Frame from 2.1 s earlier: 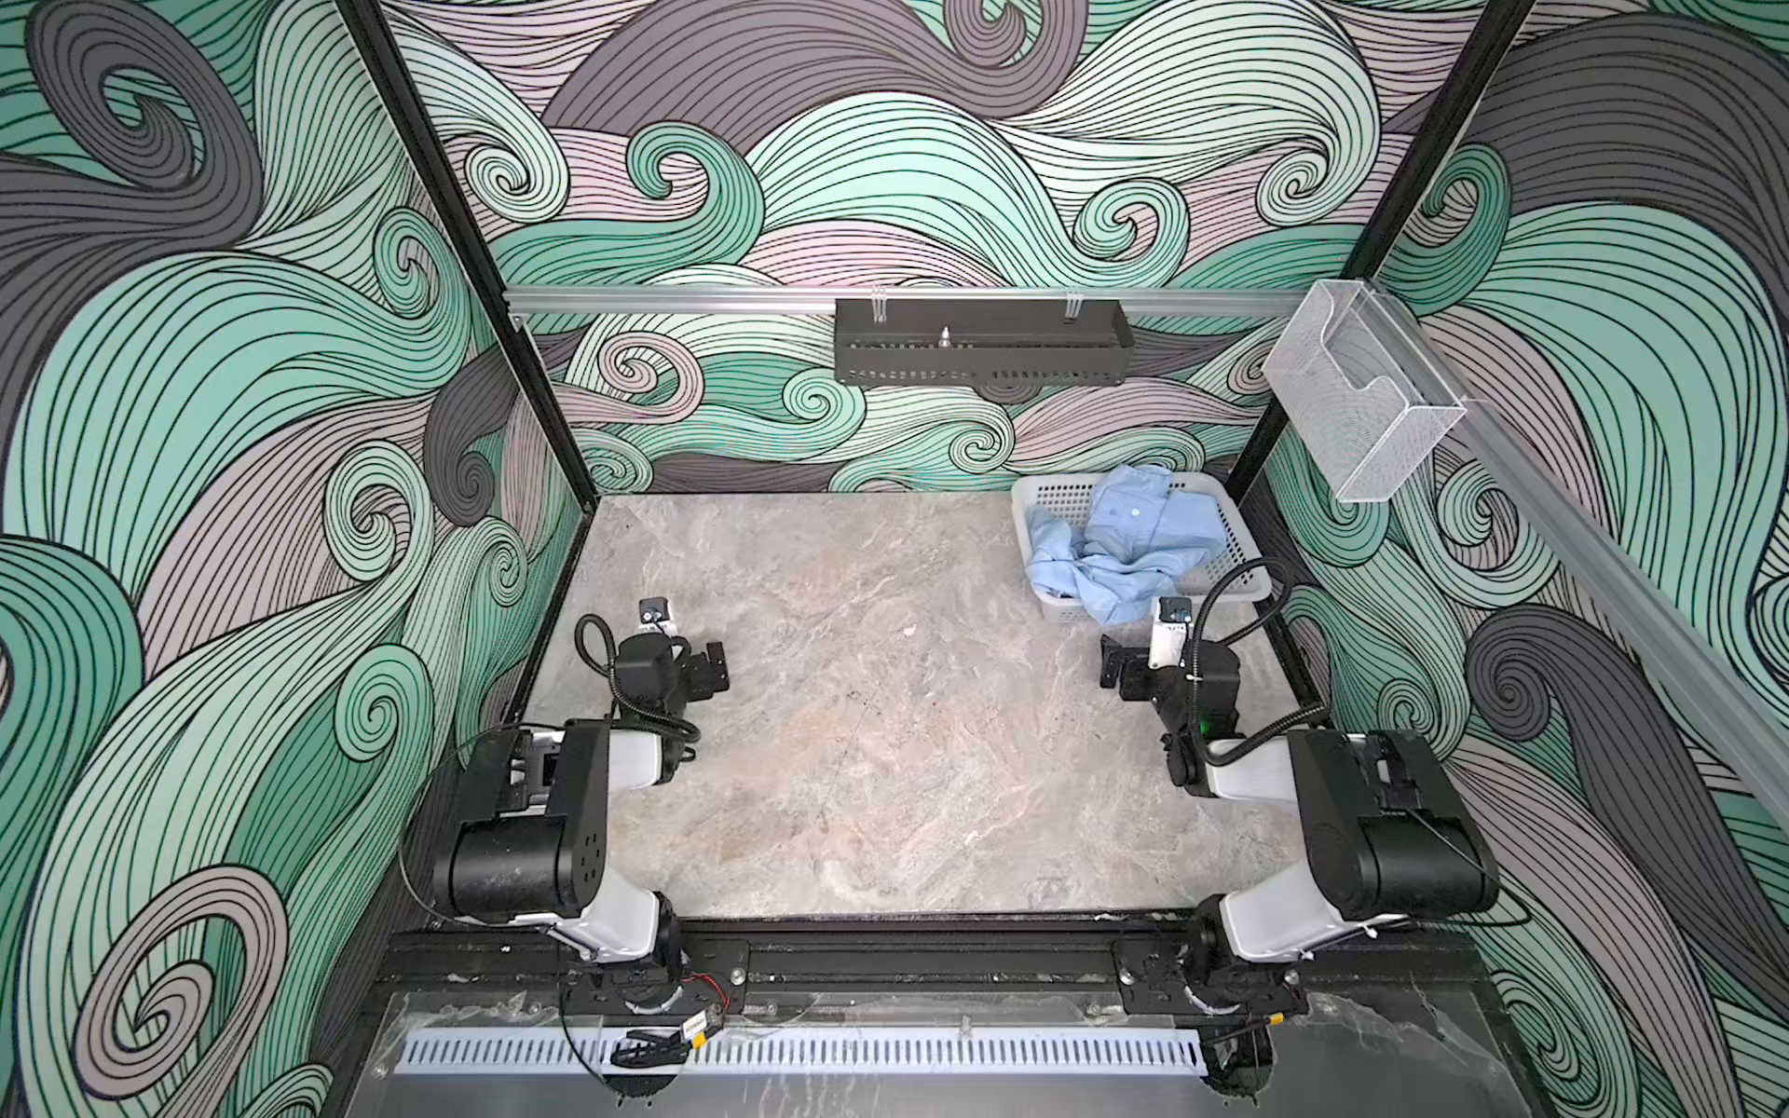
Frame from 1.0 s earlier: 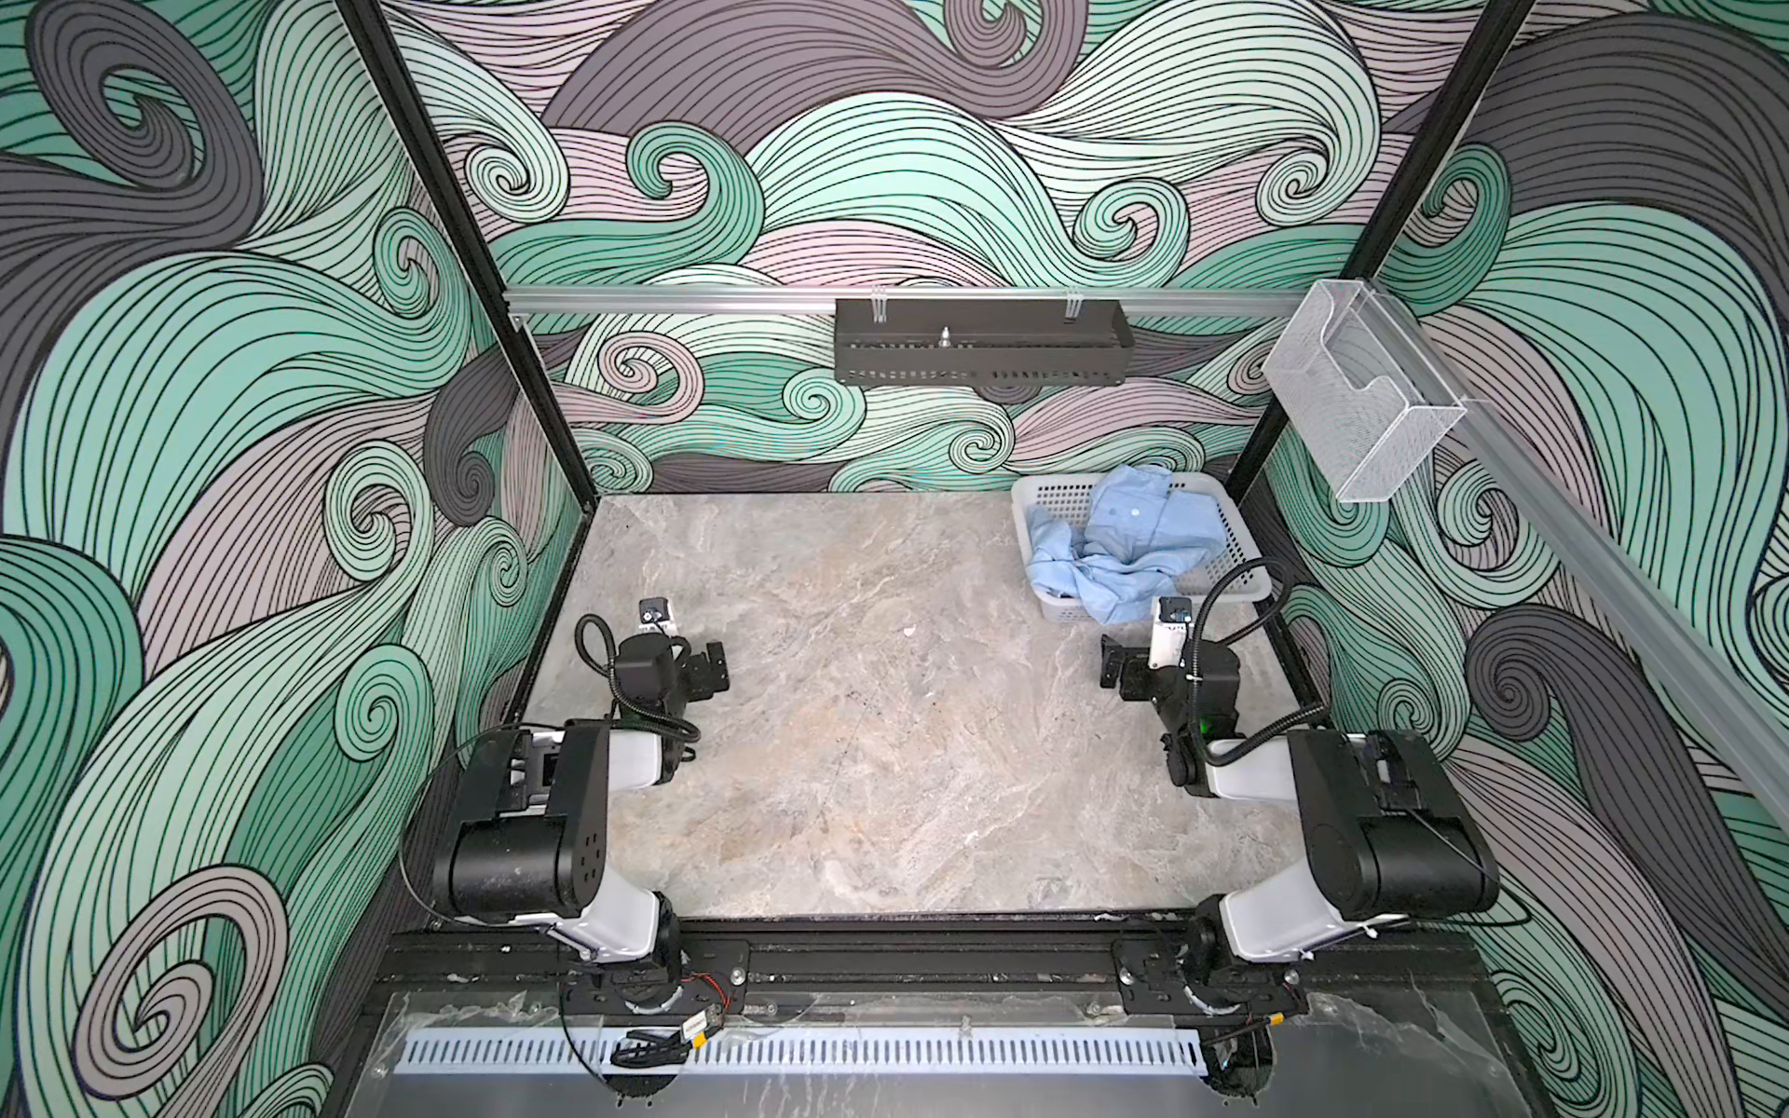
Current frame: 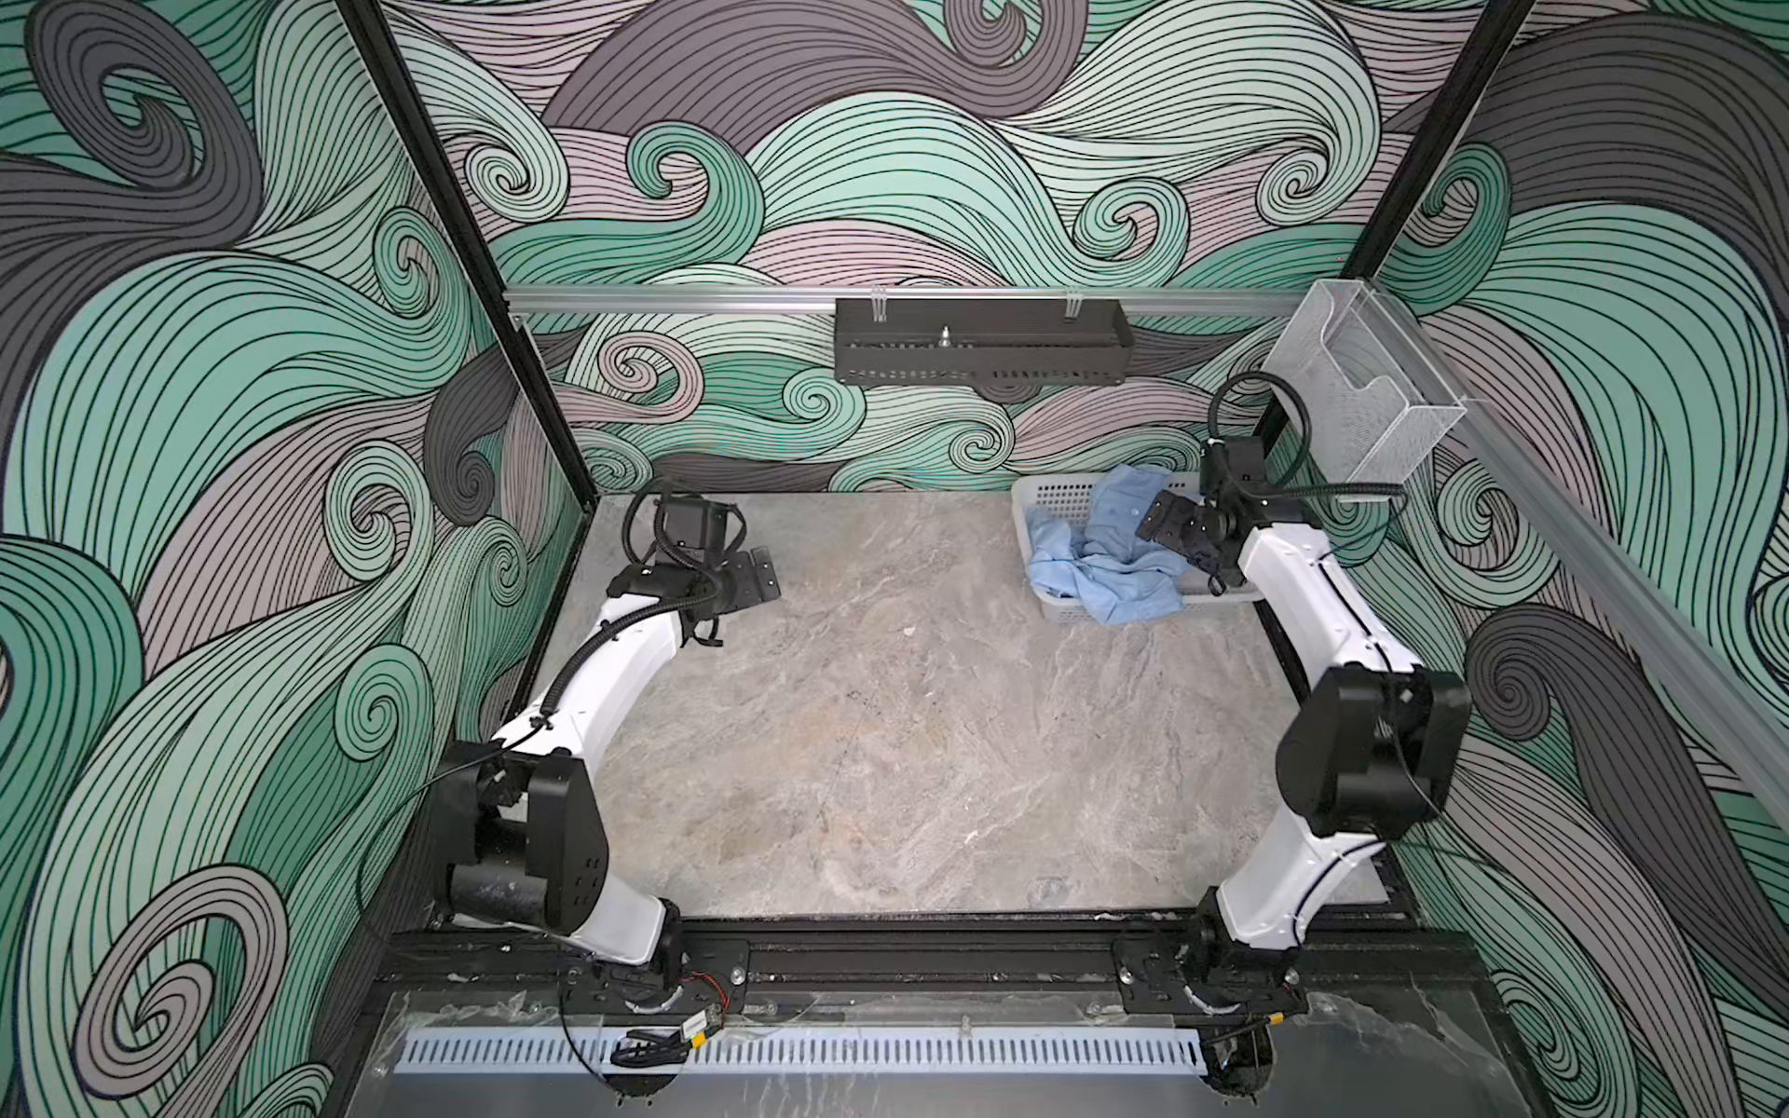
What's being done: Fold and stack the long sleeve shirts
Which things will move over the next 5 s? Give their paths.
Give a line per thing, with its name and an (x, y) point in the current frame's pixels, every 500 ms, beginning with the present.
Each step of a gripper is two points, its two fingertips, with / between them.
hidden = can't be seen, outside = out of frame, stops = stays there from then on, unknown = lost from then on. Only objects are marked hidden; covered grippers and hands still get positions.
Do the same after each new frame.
light blue long sleeve shirt: (1127, 545) (1123, 547) (1131, 524) (1052, 599) (909, 750) (881, 780) (884, 774) (907, 756) (967, 727) (967, 727) (953, 711)
left gripper: (772, 570)/(774, 579) (776, 579)/(779, 588) (752, 564)/(754, 572) (732, 580)/(732, 589) (723, 621)/(723, 629) (780, 679)/(787, 703) (814, 693)/(825, 716) (804, 656)/(809, 669) (835, 664)/(849, 695) (883, 670)/(894, 695) (815, 637)/(817, 645)
right gripper: (1152, 503)/(1140, 534) (1138, 523)/(1131, 541) (1142, 451)/(1139, 462) (1068, 479)/(1068, 495) (937, 606)/(942, 630) (915, 655)/(922, 683) (922, 681)/(925, 702) (990, 648)/(990, 659) (1046, 672)/(1044, 695) (1045, 731)/(1036, 763) (1048, 728)/(1041, 743)

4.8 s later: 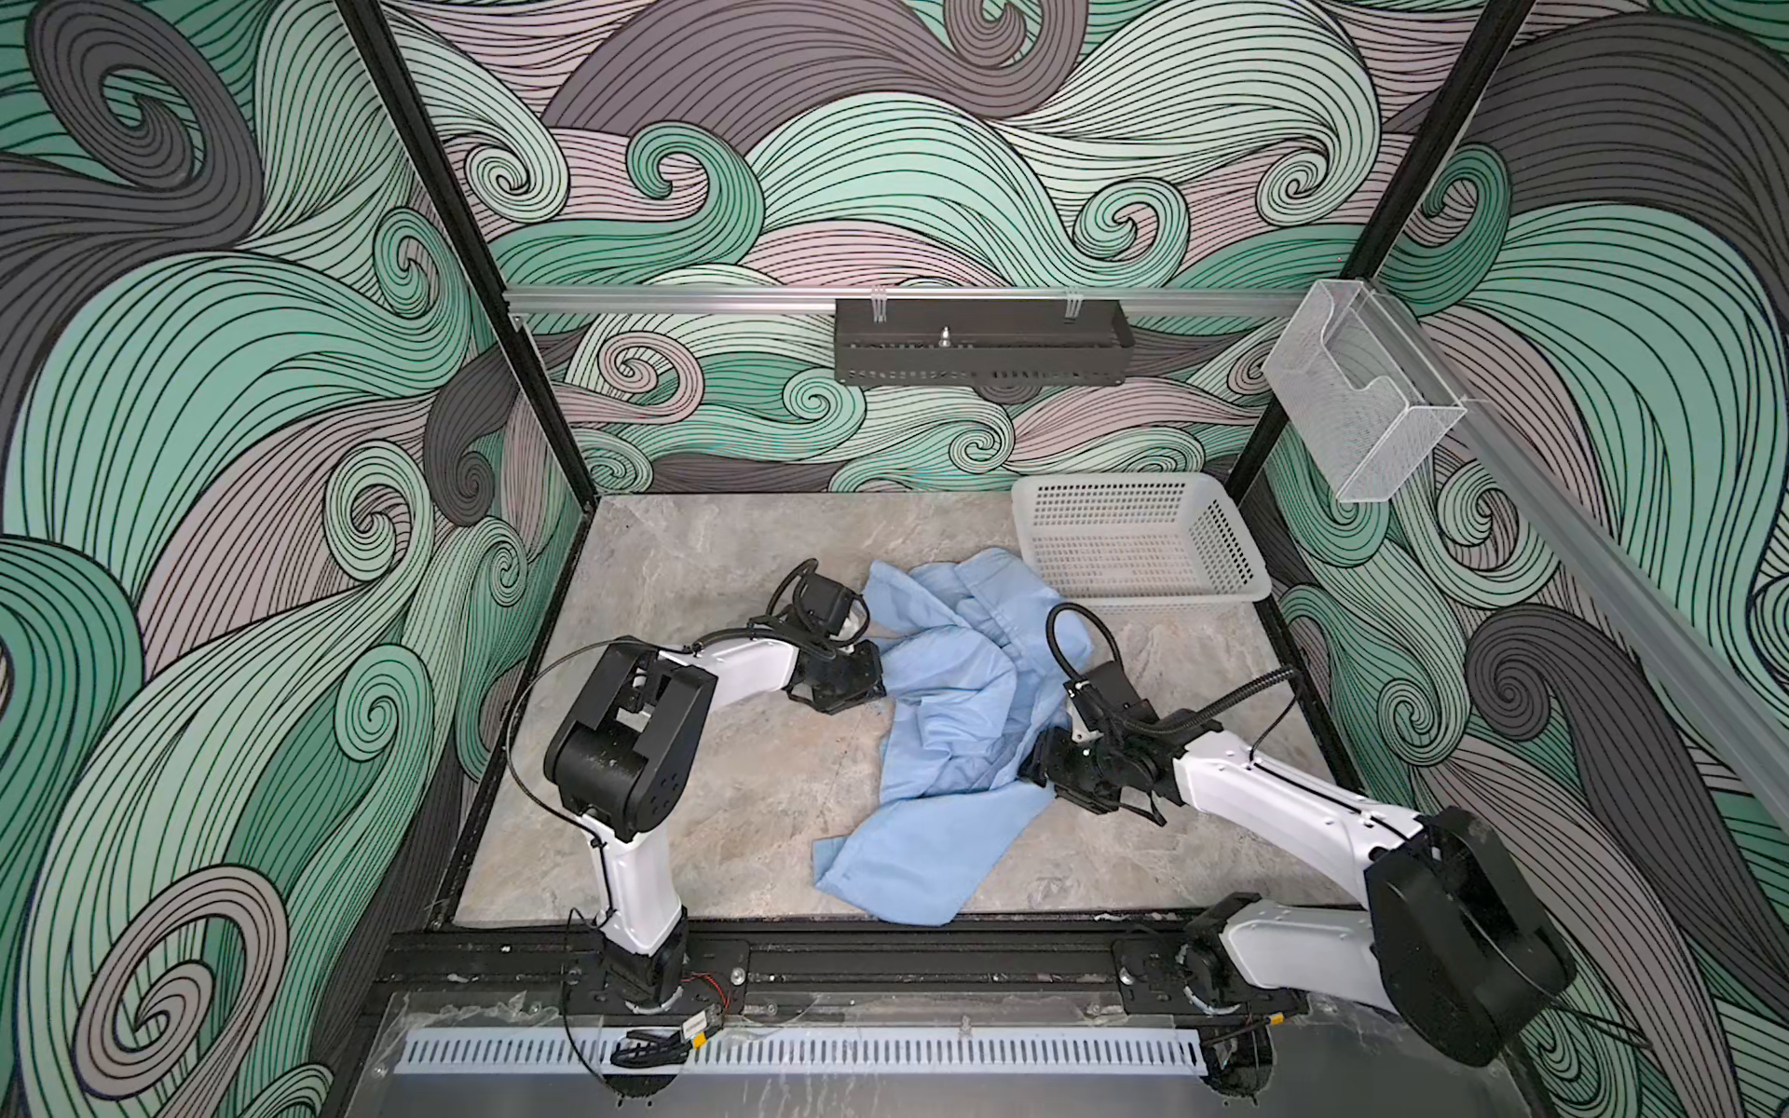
light blue long sleeve shirt: (967, 727) (931, 688) (908, 618) (898, 617) (911, 655) (914, 664) (916, 669) (924, 685) (925, 698) (922, 708) (906, 714)
left gripper: (875, 668)/(878, 676) (724, 590)/(727, 598) (603, 558)/(608, 567) (561, 586)/(567, 594) (616, 627)/(617, 660) (684, 607)/(698, 642) (788, 531)/(801, 556) (855, 501)/(864, 514) (806, 545)/(811, 555) (751, 595)/(753, 604) (747, 623)/(747, 633)
right gripper: (1034, 752)/(1026, 771) (1068, 693)/(1065, 702) (1129, 573)/(1124, 581) (1154, 552)/(1151, 561) (1102, 572)/(1097, 598) (972, 680)/(975, 715) (939, 729)/(949, 757) (1008, 754)/(1012, 767) (1031, 746)/(1033, 757) stops

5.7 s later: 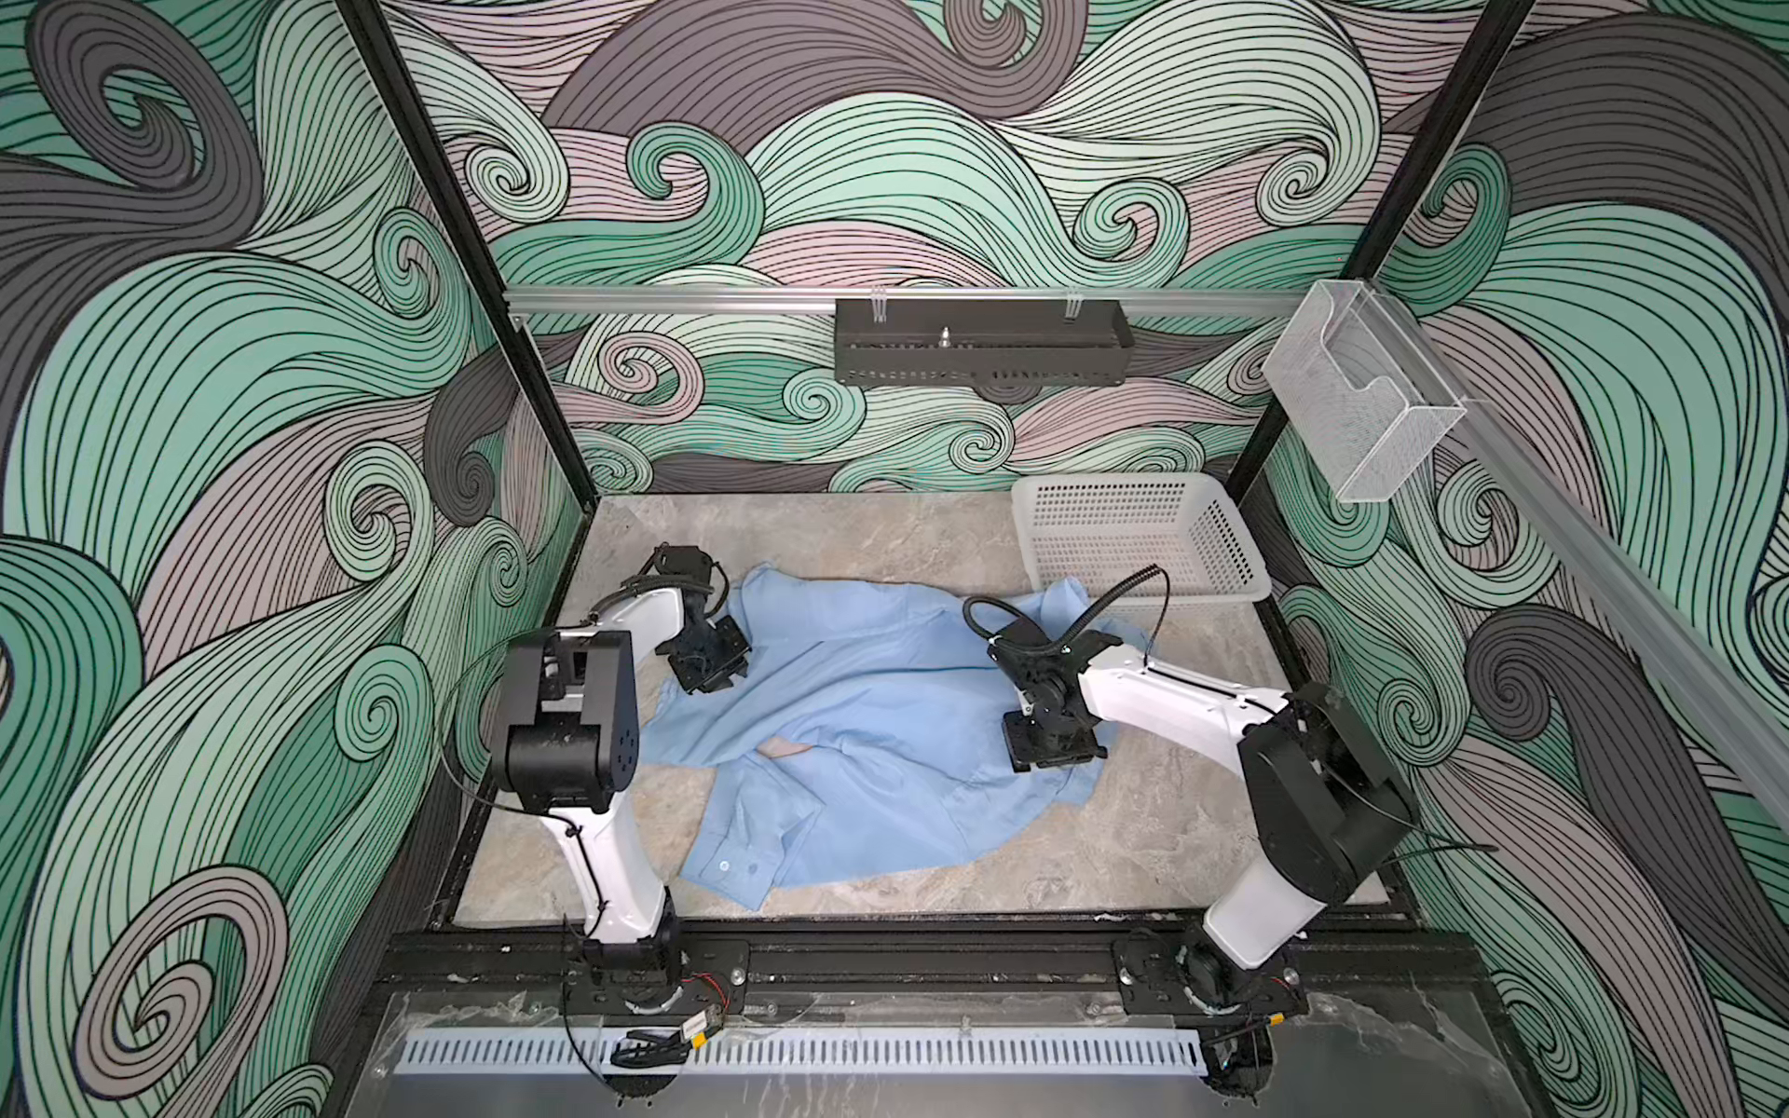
left gripper: (741, 662)/(738, 674) (692, 666)/(685, 682) (688, 671)/(665, 702) (718, 656)/(696, 681) (730, 664)/(708, 682) (722, 645)/(700, 666) (724, 615)/(694, 647) (722, 625)/(691, 661) (709, 611)/(694, 630) (700, 575)/(695, 583) (698, 539)/(685, 559)
right gripper: (1015, 746)/(1017, 760) (1028, 745)/(1034, 761) (1026, 696)/(1032, 713) (996, 716)/(1004, 742) (1021, 728)/(1023, 743) (1020, 673)/(1022, 690) (992, 643)/(997, 674) (971, 686)/(979, 718) (974, 716)/(981, 738) (992, 737)/(996, 753) (1009, 717)/(1011, 739)

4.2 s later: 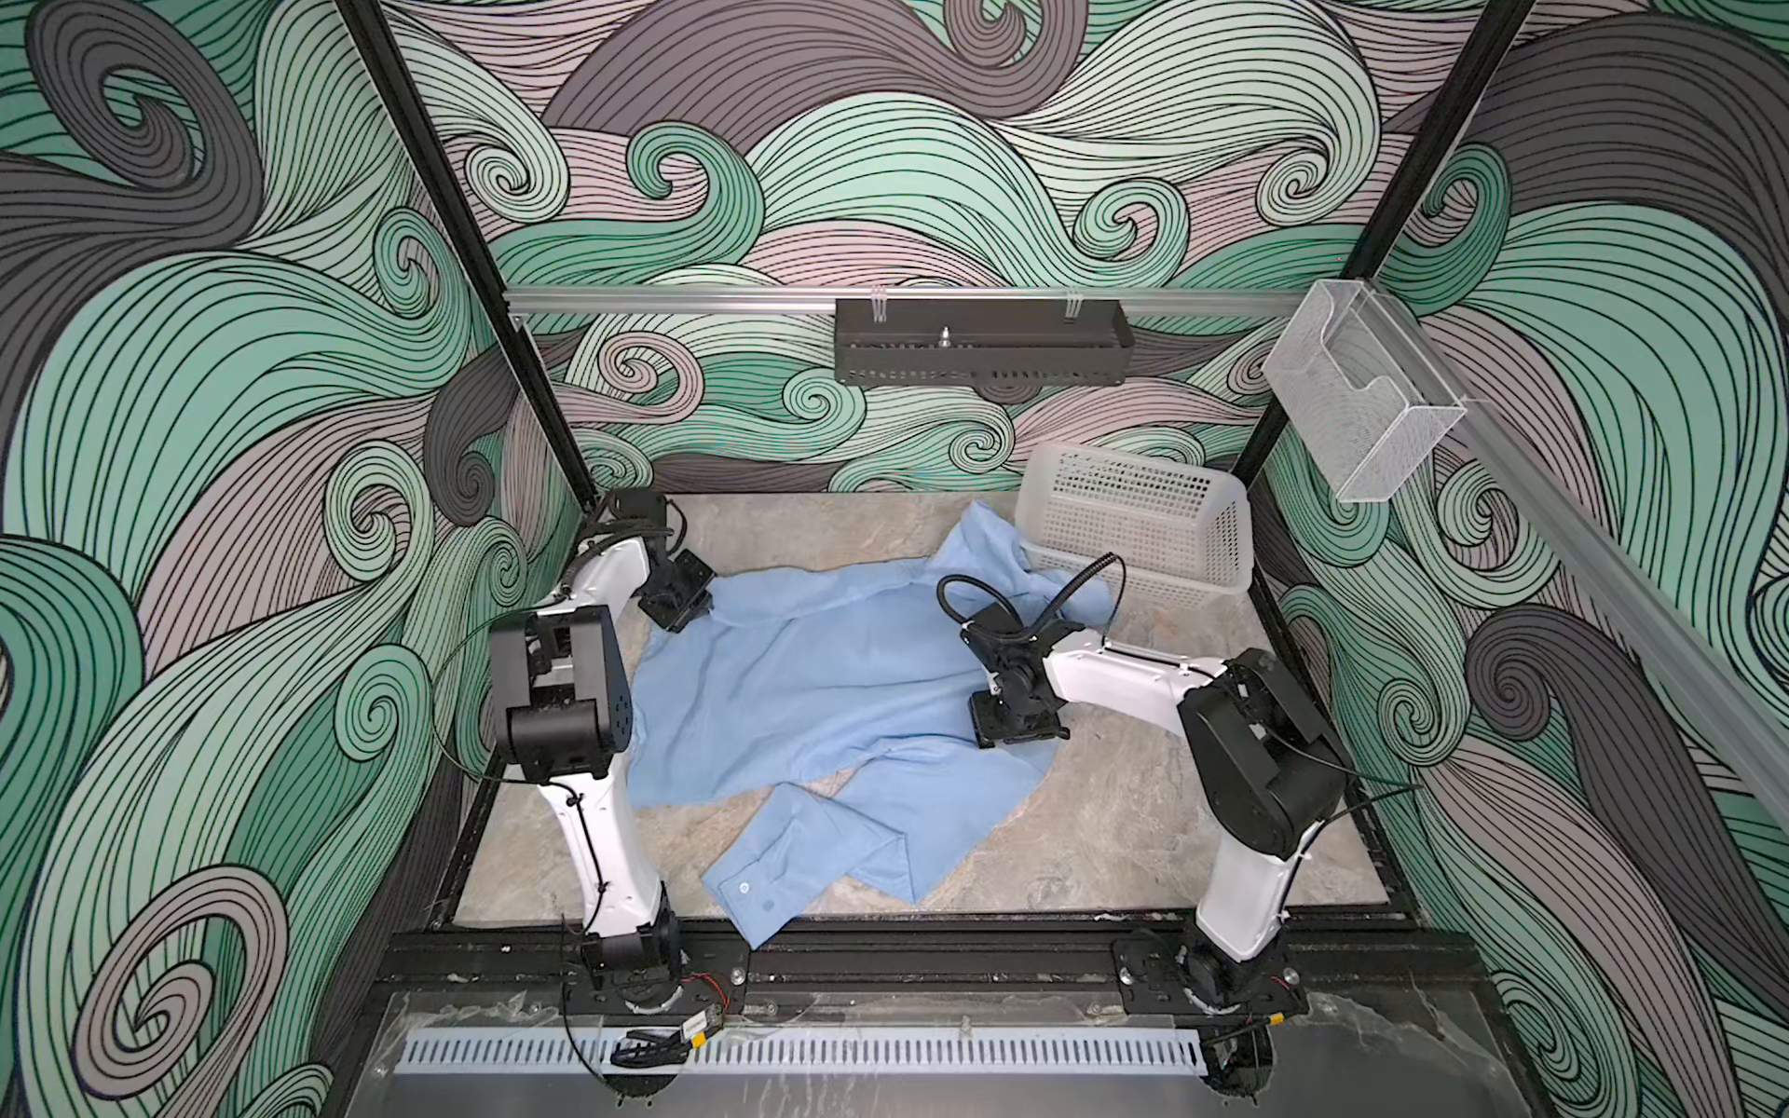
left gripper: (702, 601)/(696, 609) (699, 552)/(694, 560) (697, 531)/(675, 566) (733, 619)/(700, 658) (752, 676)/(718, 709) (746, 690)/(715, 717) (741, 700)/(713, 724) (742, 707)/(714, 731) (744, 710)/(716, 735) (732, 714)/(702, 740) (730, 730)/(694, 755)
right gripper: (978, 727)/(984, 743) (1003, 746)/(1006, 761) (1012, 680)/(1013, 710) (1054, 609)/(1048, 638) (1073, 583)/(1065, 603) (1069, 574)/(1063, 587) (1017, 528)/(1015, 539) (925, 487)/(925, 499) (894, 503)/(899, 529) (979, 642)/(982, 673) (1036, 712)/(1034, 733)

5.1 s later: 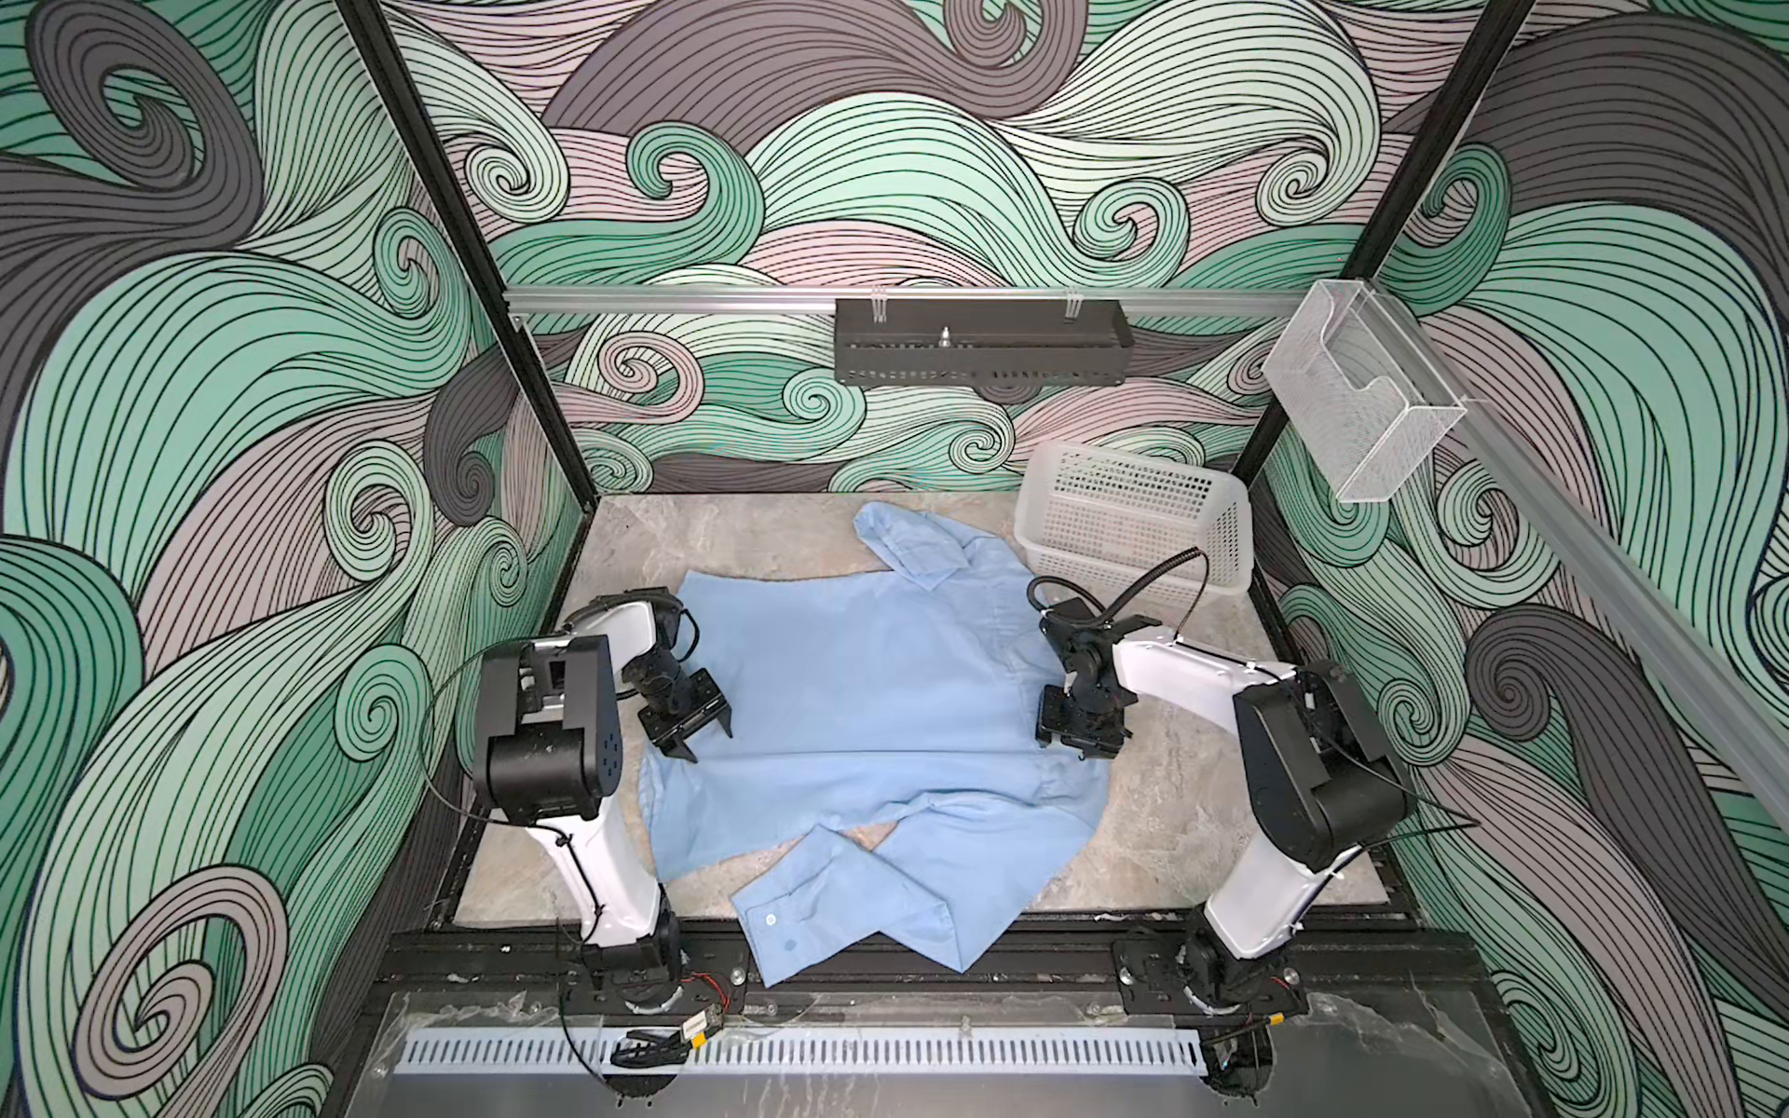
left gripper: (730, 732)/(693, 757) (740, 672)/(695, 704) (728, 689)/(681, 732) (688, 693)/(645, 730) (682, 693)/(651, 716) (679, 685)/(660, 704) (682, 685)/(662, 704) (668, 674)/(654, 696) (674, 662)/(640, 690) (702, 738)/(662, 805) (685, 777)/(649, 841)
right gripper: (1043, 718)/(1040, 738) (1063, 690)/(1056, 718) (1071, 682)/(1062, 712) (1063, 698)/(1054, 723) (1075, 701)/(1067, 721) (1082, 705)/(1074, 724) (1084, 707)/(1076, 727) (1090, 710)/(1084, 729) (1099, 702)/(1090, 727) (1084, 752)/(1124, 785) (1079, 769)/(1121, 813)

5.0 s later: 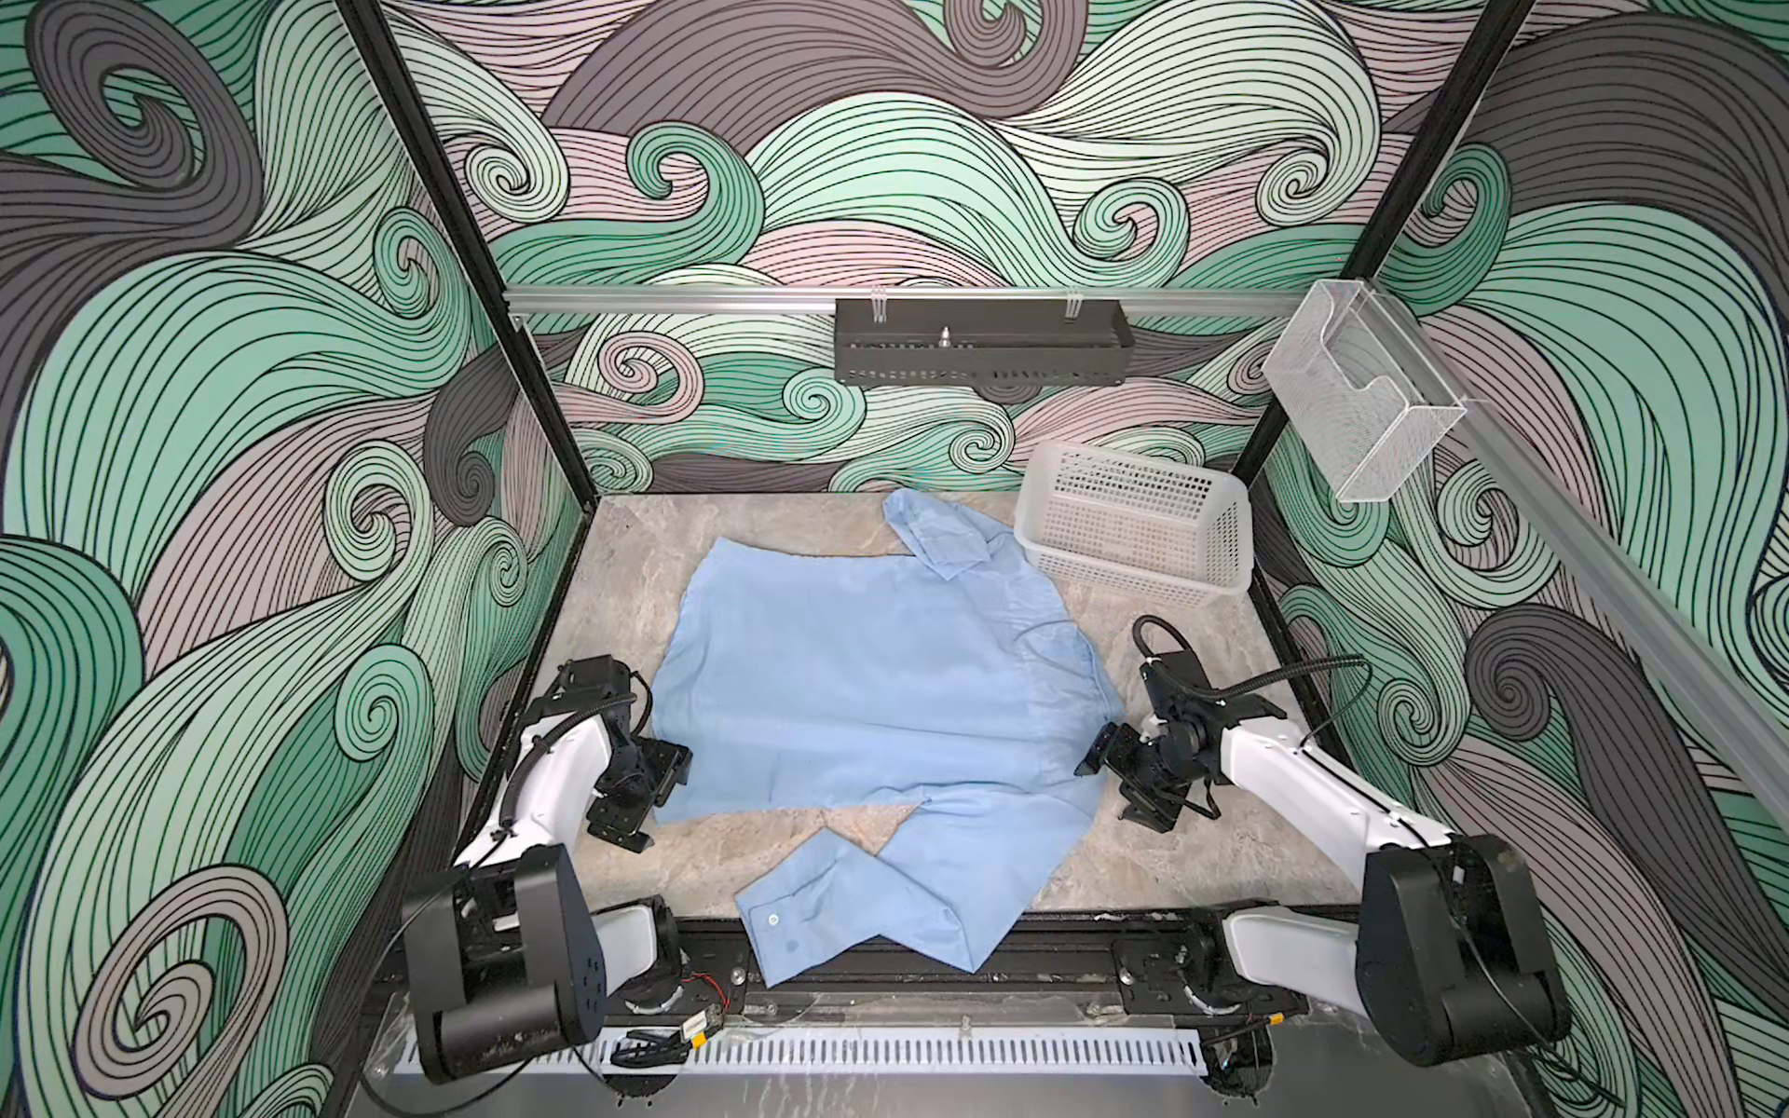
light blue long sleeve shirt: (889, 721) (889, 721) (891, 719) (892, 718) (898, 721) (916, 746) (906, 734) (906, 718) stops
left gripper: (685, 777)/(649, 841) (680, 799)/(661, 839) (674, 773)/(670, 788) (680, 769)/(678, 780) (678, 757)/(675, 769) (679, 779)/(674, 790) (675, 717)/(669, 728) (686, 692)/(678, 704) (693, 673)/(671, 700) (723, 686)/(692, 724) (764, 830)/(731, 865)
right gripper: (1079, 769)/(1121, 813) (1074, 761)/(1116, 806) (1078, 780)/(1120, 824) (1065, 805)/(1091, 832) (1089, 797)/(1098, 811) (1118, 836)/(1121, 845) (1097, 740)/(1102, 748) (1074, 695)/(1082, 706) (1075, 690)/(1100, 714) (1090, 695)/(1125, 730) (1087, 726)/(1122, 758)

